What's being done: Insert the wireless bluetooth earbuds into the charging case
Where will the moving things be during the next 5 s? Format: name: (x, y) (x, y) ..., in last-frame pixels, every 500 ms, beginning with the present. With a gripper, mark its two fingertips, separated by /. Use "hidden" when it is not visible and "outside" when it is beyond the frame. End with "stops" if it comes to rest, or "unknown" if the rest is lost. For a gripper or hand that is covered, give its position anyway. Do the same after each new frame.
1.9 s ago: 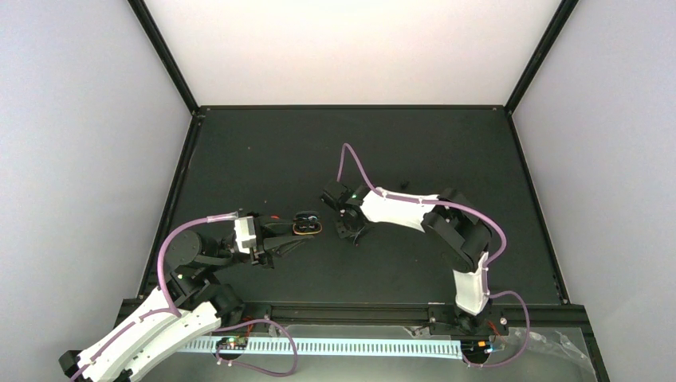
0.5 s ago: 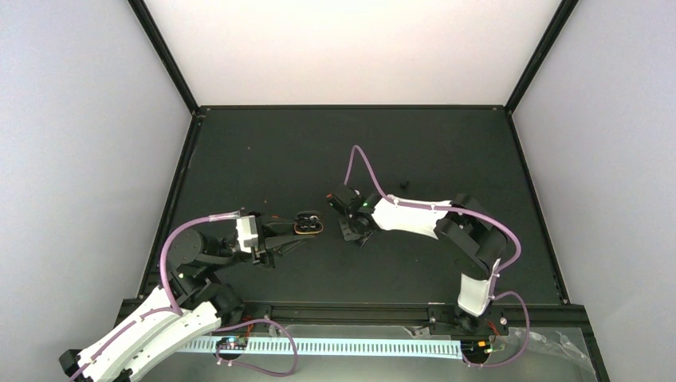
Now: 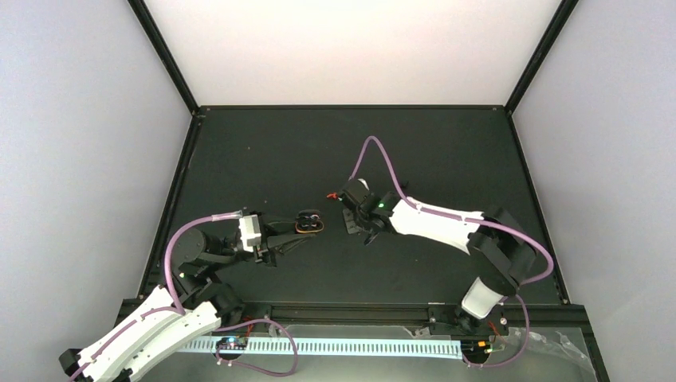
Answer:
black charging case: (309, 222) (310, 200) (323, 180) (335, 171) (335, 173) (335, 175) (337, 176) (335, 176) (336, 181) (338, 193) (340, 205)
black earbud: (364, 242) (371, 182) (371, 163) (356, 176) (340, 178) (333, 177) (333, 177) (332, 177) (332, 176) hidden hidden
left gripper: (309, 222)/(316, 235) (310, 202)/(318, 213) (323, 183)/(332, 193) (334, 175)/(343, 185) (333, 177)/(341, 187) (332, 179)/(341, 190) (334, 180)/(342, 191) (332, 180)/(341, 190) (333, 184)/(342, 195) (336, 194)/(344, 207) (339, 205)/(346, 218)
right gripper: (361, 238)/(365, 244) (371, 177)/(370, 185) (372, 158)/(370, 167) (357, 172)/(354, 180) (341, 176)/(338, 183) (334, 174)/(331, 181) (333, 173)/(329, 180) (333, 172)/(329, 180) (336, 175)/(331, 186) (341, 181)/(336, 200) (347, 187)/(342, 213)

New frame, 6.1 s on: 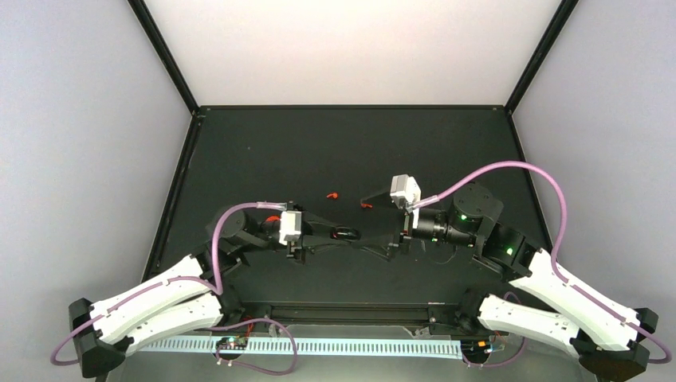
black charging case: (345, 233) (351, 235) (351, 235) (339, 233) (326, 231) (318, 231) stops
black earbud: hidden hidden (355, 238) (344, 235) (330, 234) (322, 234) stops
left gripper: (346, 228)/(350, 244) (349, 230)/(353, 247) (348, 231)/(353, 249) (337, 230)/(342, 247) (325, 230)/(332, 245) (317, 231)/(324, 245) stops
right gripper: (360, 202)/(354, 245) (370, 200)/(362, 245) (375, 192)/(364, 234) (371, 192)/(354, 230) (372, 176)/(384, 193) (390, 172)/(397, 188) (389, 164)/(401, 179) (386, 166)/(400, 180) (388, 172)/(400, 184) (390, 178)/(400, 188) (392, 180)/(402, 190)

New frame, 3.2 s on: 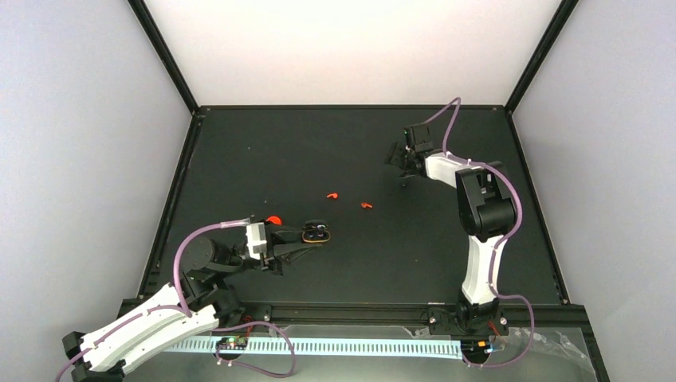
black charging case: (316, 232) (316, 232) (317, 232) (317, 232) (317, 232) (317, 232) (317, 232) (317, 232) (317, 230) (318, 223) (321, 213)
black earbud: (320, 235) (320, 235) (321, 235) (321, 235) (321, 235) (321, 235) (321, 235) (321, 235) (321, 232) (322, 224) (326, 215)
black earbud: (405, 186) (405, 186) (405, 186) (405, 186) (405, 186) (405, 186) (404, 186) (404, 187) (400, 183) (391, 171) (383, 161)
left gripper: (315, 232)/(322, 246) (315, 232)/(323, 246) (315, 232)/(323, 246) (316, 232)/(323, 246) (316, 232)/(323, 247) (316, 232)/(323, 247) (316, 232)/(323, 247) (316, 232)/(323, 247) (316, 230)/(324, 244) (317, 224)/(325, 236) (320, 216)/(328, 226)
right gripper: (386, 163)/(400, 177) (387, 168)/(400, 181) (389, 174)/(400, 186) (391, 180)/(400, 190) (393, 180)/(403, 191) (396, 181)/(404, 190) (397, 182)/(403, 190) (398, 183)/(403, 191) (395, 179)/(399, 187) (387, 167)/(391, 176) (381, 156)/(383, 166)

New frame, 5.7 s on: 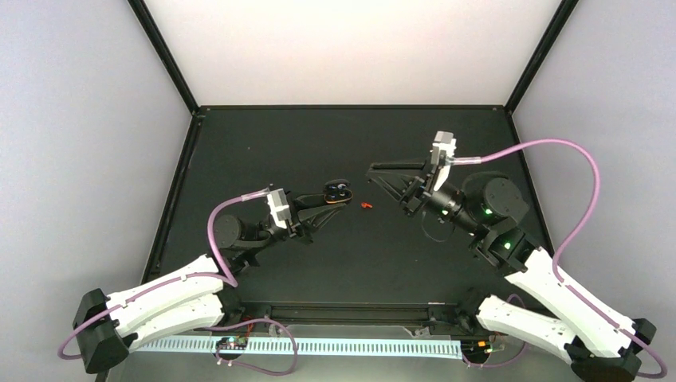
black charging case: (338, 192) (334, 191) (332, 192) (329, 194) stops
black earbud: (342, 193) (338, 192) (336, 194) (334, 195) stops
black earbud: (369, 170) (347, 185) (340, 184) (336, 184) (334, 184) (332, 184) (330, 184) (331, 184) (333, 183) (338, 183) (340, 183)
right gripper: (371, 166)/(367, 174) (349, 179)/(344, 188) (343, 179)/(338, 187) (339, 178)/(335, 187) (337, 177)/(333, 187) (335, 177)/(331, 186) (332, 177)/(329, 186) (333, 178)/(330, 186) (336, 178)/(332, 187) (341, 178)/(337, 186) (343, 178)/(338, 186)

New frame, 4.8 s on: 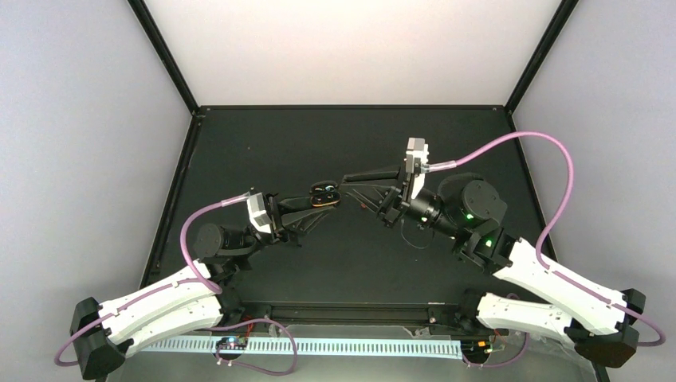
black charging case: (324, 194) (327, 194) (330, 194) (331, 195) (330, 195) (328, 195) (327, 194) (321, 198) (325, 217) (329, 246) (327, 260)
black earbud: (328, 195) (331, 196) (334, 196) (335, 197) (334, 197) (332, 196) (331, 195) (326, 199) (330, 219) (334, 248) (333, 262)
black earbud: (341, 183) (339, 184) (337, 185) (335, 185) (353, 216) (380, 264) (408, 311) (413, 320) stops
left gripper: (324, 198)/(335, 208) (327, 199)/(338, 208) (330, 199)/(341, 208) (331, 199)/(341, 209) (330, 199)/(340, 208) (328, 199)/(338, 208) (327, 198)/(336, 207) (321, 202)/(330, 212) (324, 217)/(330, 230) (327, 240)/(329, 256) (325, 252)/(325, 269)
right gripper: (343, 177)/(339, 186) (342, 178)/(338, 187) (340, 179)/(336, 188) (339, 180)/(334, 189) (344, 178)/(339, 189) (354, 174)/(347, 188) (364, 170)/(355, 188) (392, 167)/(375, 186) (400, 180)/(380, 196) (401, 188)/(379, 204) (393, 200)/(375, 213)

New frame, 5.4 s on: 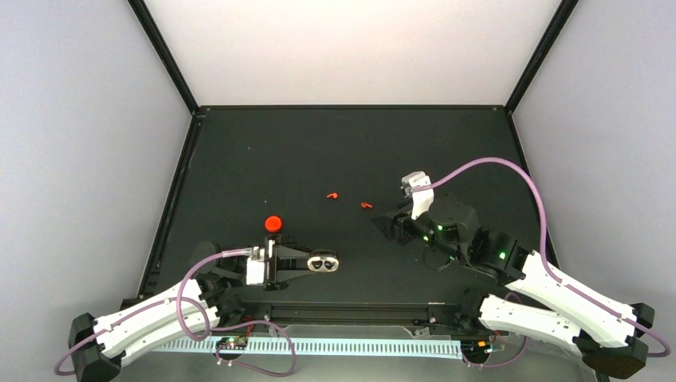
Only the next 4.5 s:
black charging case: (323, 262) (311, 252) (305, 248) (304, 247) (304, 248) (304, 248) (304, 248) (303, 247) (300, 243) (311, 233)
black earbud: (328, 264) (316, 254) (310, 250) (309, 250) (309, 250) (309, 250) (309, 250) (309, 249) (306, 245) (316, 234)
black earbud: (413, 320) (413, 320) (413, 320) (413, 320) (413, 320) (413, 320) (413, 320) (404, 310) (374, 277) (365, 238)
left gripper: (320, 253)/(320, 271) (309, 247)/(313, 263) (304, 245)/(308, 259) (303, 245)/(307, 259) (303, 246)/(307, 260) (303, 246)/(307, 260) (303, 246)/(307, 260) (302, 245)/(307, 259) (299, 242)/(304, 255) (309, 232)/(315, 244)
right gripper: (382, 214)/(372, 219) (394, 256)/(395, 277) (400, 286)/(405, 307) (404, 302)/(410, 317) (407, 314)/(415, 322) (408, 318)/(416, 323) (409, 319)/(416, 323) (400, 309)/(405, 312) (372, 275)/(375, 279) (363, 236)/(364, 240)

